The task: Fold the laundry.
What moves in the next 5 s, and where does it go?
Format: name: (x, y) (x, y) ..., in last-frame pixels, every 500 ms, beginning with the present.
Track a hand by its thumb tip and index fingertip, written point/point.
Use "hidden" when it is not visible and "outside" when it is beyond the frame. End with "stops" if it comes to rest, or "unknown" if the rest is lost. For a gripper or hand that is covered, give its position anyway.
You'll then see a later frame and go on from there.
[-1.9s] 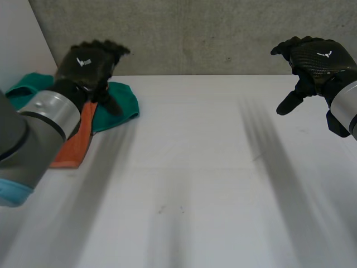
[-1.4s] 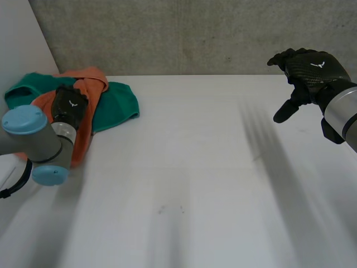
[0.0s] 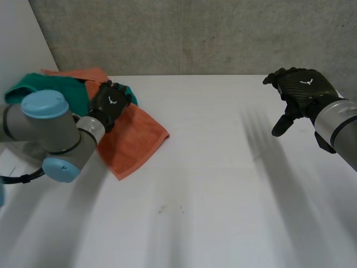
orange towel: (117, 125) (140, 122) (201, 159) (208, 164) (208, 165) (209, 172) (216, 170) (222, 156) (207, 162) (202, 165) (204, 166)
left black-gloved robot hand: (120, 119)/(131, 97) (154, 114)/(164, 93) (231, 152)/(239, 134) (151, 118)/(162, 68) (144, 139)/(159, 104) (163, 147)/(176, 116) (150, 112)/(158, 98) (139, 109)/(147, 94) (141, 134)/(148, 117) (136, 154)/(144, 133) (136, 160)/(144, 138)
right black-gloved robot hand: (274, 133)/(264, 83) (277, 131)/(267, 80) (278, 127)/(269, 75) (267, 166)/(255, 122) (242, 179)/(236, 149) (233, 176)/(215, 143) (254, 179)/(232, 144) (262, 133)/(249, 111) (260, 175)/(242, 151) (264, 195)/(244, 169) (267, 199)/(247, 171)

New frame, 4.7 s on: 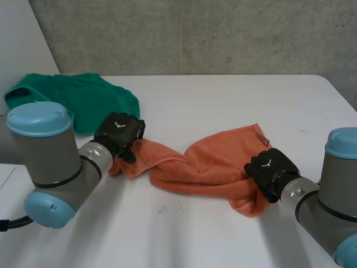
orange towel: (204, 166) (204, 166) (204, 166) (203, 163) (193, 147) (183, 130) (181, 132) (186, 146) (190, 160) (181, 116) (170, 57)
left black-gloved robot hand: (132, 161)/(141, 137) (139, 159)/(147, 138) (145, 157)/(154, 139) (150, 145)/(158, 129) (144, 94)/(151, 78) (139, 43)/(145, 27) (137, 24)/(142, 7) (137, 26)/(142, 9) (137, 29)/(141, 10) (123, 18)/(128, 6) (105, 4)/(112, 1)
right black-gloved robot hand: (267, 197)/(247, 170) (268, 199)/(248, 172) (269, 202)/(248, 174) (267, 198)/(245, 169) (251, 170)/(229, 135) (235, 142)/(212, 102) (236, 139)/(213, 98) (248, 151)/(226, 113) (259, 164)/(239, 129) (276, 115)/(262, 87) (294, 52)/(288, 31)

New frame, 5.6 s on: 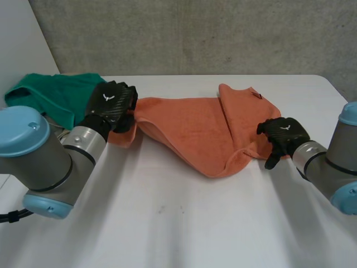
orange towel: (206, 128) (207, 125) (206, 124) (205, 123) (203, 122) (202, 120) (221, 160) (227, 163) (229, 154) stops
left black-gloved robot hand: (128, 126)/(134, 108) (114, 114)/(120, 96) (105, 107)/(110, 89) (103, 107)/(109, 89) (104, 109)/(110, 92) (105, 112)/(111, 95) (100, 190)/(114, 169) (111, 180)/(126, 152) (126, 143)/(140, 107) (128, 141)/(145, 96) (127, 135)/(142, 93)
right black-gloved robot hand: (268, 167)/(259, 132) (282, 161)/(272, 130) (286, 160)/(275, 136) (287, 153)/(277, 133) (288, 144)/(278, 127) (289, 136)/(280, 121) (342, 184)/(333, 172) (344, 175)/(332, 156) (331, 149)/(314, 120) (328, 140)/(313, 99) (325, 143)/(310, 104)

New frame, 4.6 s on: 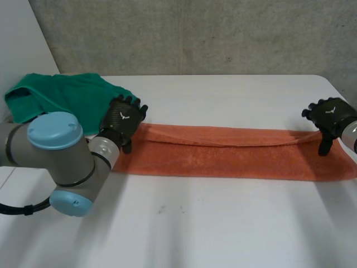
orange towel: (230, 152) (230, 152) (230, 152) (241, 154) (247, 155) (224, 156) (220, 156) (220, 156) (220, 156) (218, 158) (215, 160)
left black-gloved robot hand: (128, 151)/(146, 107) (127, 130)/(141, 89) (126, 127)/(139, 86) (124, 141)/(138, 96) (119, 141)/(134, 93) (133, 134)/(148, 84) (180, 153)/(199, 108) (164, 147)/(176, 105) (188, 163)/(204, 120) (180, 165)/(194, 119) (160, 161)/(171, 112)
right black-gloved robot hand: (322, 154)/(303, 114) (326, 141)/(311, 102) (332, 151)/(320, 115) (338, 178)/(326, 146) (267, 119)/(247, 97) (207, 147)/(182, 117) (255, 177)/(236, 136) (271, 184)/(255, 145) (272, 186)/(256, 148) (246, 185)/(230, 153) (214, 183)/(198, 159)

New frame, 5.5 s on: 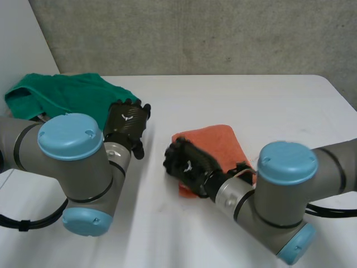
orange towel: (212, 161) (210, 162) (209, 161) (208, 160) (206, 158) (253, 136) (321, 109) (334, 112) stops
left black-gloved robot hand: (139, 157)/(148, 106) (168, 162)/(177, 114) (182, 174)/(197, 129) (184, 163)/(208, 114) (185, 152)/(218, 98) (186, 151)/(223, 96) (186, 156)/(222, 102) (183, 151)/(217, 95) (144, 99)/(161, 39) (73, 124)/(83, 99) (75, 89)/(83, 70)
right black-gloved robot hand: (181, 181)/(166, 165) (222, 173)/(202, 130) (230, 175)/(217, 137) (229, 174)/(219, 141) (227, 174)/(221, 145) (272, 149)/(271, 124) (337, 118)/(341, 96) (353, 108)/(355, 83) (325, 82)/(312, 30) (240, 180)/(213, 131) (248, 184)/(223, 135)

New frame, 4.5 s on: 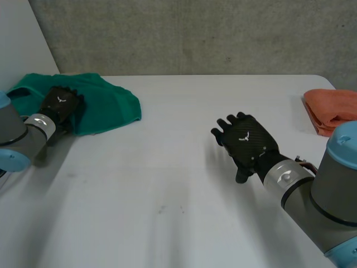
green towel: (75, 102) (75, 97) (158, 159) (174, 174) (174, 176) (174, 176) (174, 176) (174, 176) (174, 176) (174, 176) (172, 173)
left black-gloved robot hand: (73, 124)/(83, 99) (75, 89)/(83, 70) (162, 133)/(177, 80) (163, 151)/(179, 104) (143, 162)/(158, 131) (137, 174)/(152, 144) (138, 177)/(153, 146) (138, 168)/(152, 142) (137, 163)/(151, 140) (138, 162)/(151, 140) (135, 148)/(147, 127)
right black-gloved robot hand: (240, 180)/(213, 131) (248, 184)/(223, 135) (269, 165)/(253, 115) (266, 178)/(250, 127) (256, 198)/(238, 147) (252, 208)/(233, 157) (252, 211)/(233, 160) (252, 213)/(233, 163) (252, 215)/(233, 164) (252, 215)/(233, 165) (248, 216)/(231, 166)

